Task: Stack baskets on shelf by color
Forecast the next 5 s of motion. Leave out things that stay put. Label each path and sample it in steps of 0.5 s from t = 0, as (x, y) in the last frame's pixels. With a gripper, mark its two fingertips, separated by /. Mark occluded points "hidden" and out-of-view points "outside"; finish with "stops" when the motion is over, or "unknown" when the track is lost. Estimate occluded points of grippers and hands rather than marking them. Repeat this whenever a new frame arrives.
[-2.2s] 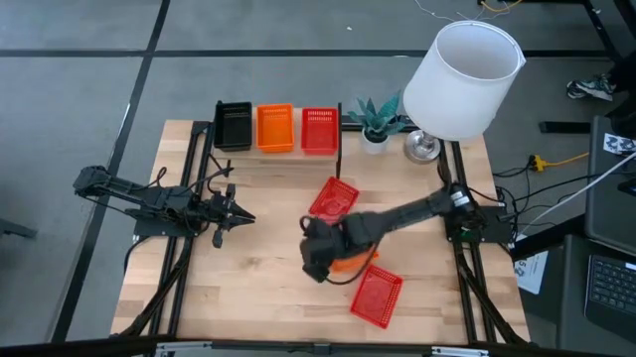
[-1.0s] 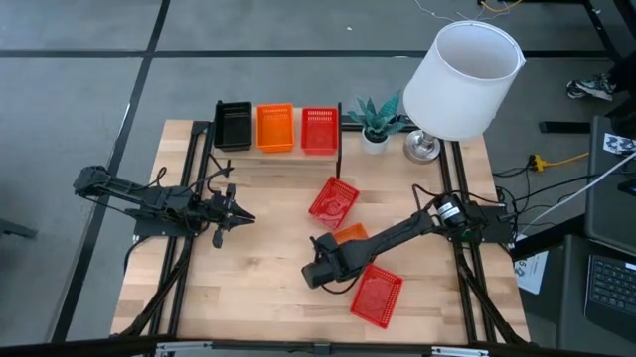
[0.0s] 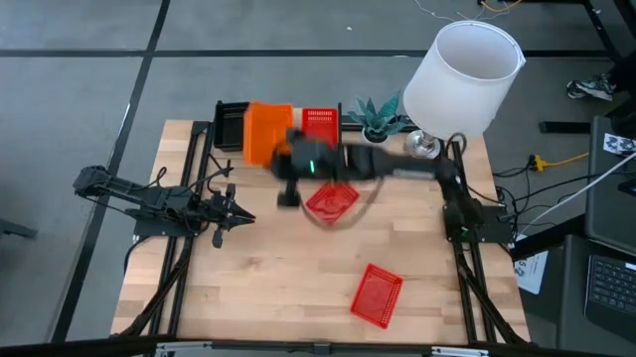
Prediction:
orange plastic basket: (267, 134) (275, 120) (279, 113) (279, 117) (277, 123) stops
robot's right gripper: (264, 168)/(264, 168) (276, 139)/(276, 139) (278, 138)/(278, 138) (278, 141)/(279, 140) (280, 139)/(282, 132) (272, 142)/(274, 134) (293, 145)/(295, 137) (297, 134)/(300, 126) (297, 139)/(300, 132) (295, 139)/(298, 132) (281, 139)/(284, 132)

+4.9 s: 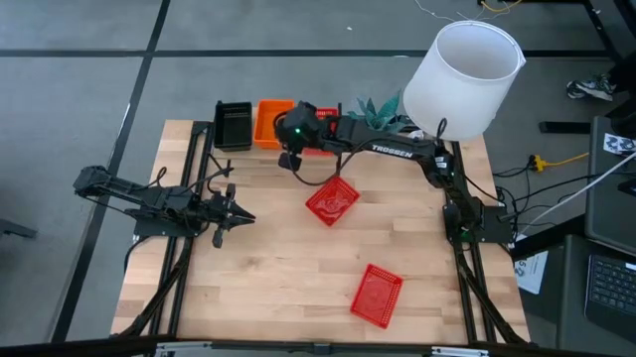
robot's right gripper: (280, 138)/(283, 130) (286, 140)/(288, 133) (289, 137)/(292, 130) (308, 180)/(312, 173) (317, 216)/(320, 210) (319, 218)/(321, 212) (334, 209)/(337, 203) (318, 218)/(321, 213) (319, 222)/(323, 217) (322, 225)/(326, 221) (318, 238)/(318, 238)

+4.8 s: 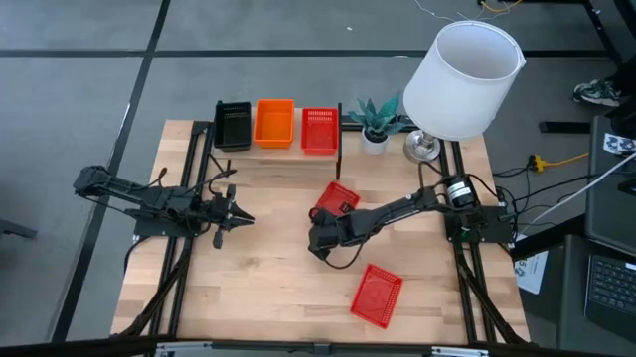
red plastic basket: (335, 205) (315, 211) (311, 115) (324, 121) (323, 122) stops
robot's right gripper: (323, 229)/(325, 227) (308, 238)/(308, 237) (305, 147)/(305, 147) (322, 147)/(322, 147) (318, 145)/(318, 145) (319, 146)/(319, 143) (320, 143)/(321, 137) (318, 146)/(319, 141) (328, 180)/(330, 175) (346, 258)/(347, 252) (363, 302)/(367, 296)

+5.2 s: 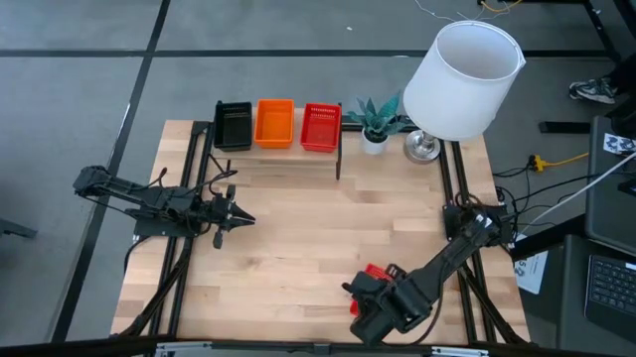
red plastic basket: (377, 296) (377, 296) (376, 297) (376, 299) (352, 277) (301, 211) (294, 144) (322, 116) (327, 114) (324, 120) (322, 124)
robot's right gripper: (368, 308)/(375, 298) (358, 340)/(366, 327) (364, 329)/(372, 317) (367, 325)/(372, 318) (352, 318)/(352, 318) (288, 240)/(288, 240) (284, 158)/(284, 158) (321, 146)/(321, 146) (324, 141)/(324, 141) (324, 142)/(325, 137) (324, 151)/(329, 140)

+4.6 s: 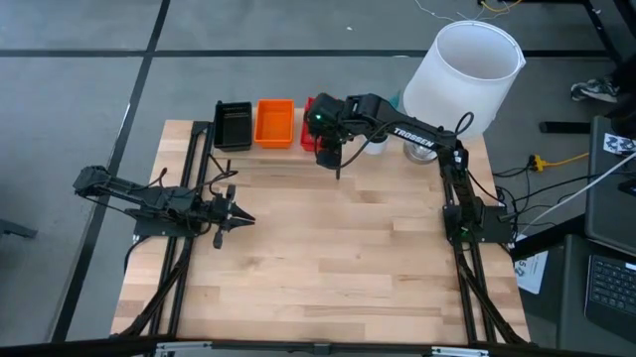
robot's right gripper: (324, 143)/(325, 136) (332, 161)/(336, 150) (329, 213)/(328, 201) (359, 235)/(358, 224) (378, 229)/(377, 219) (399, 243)/(393, 233) (415, 241)/(408, 230) stops

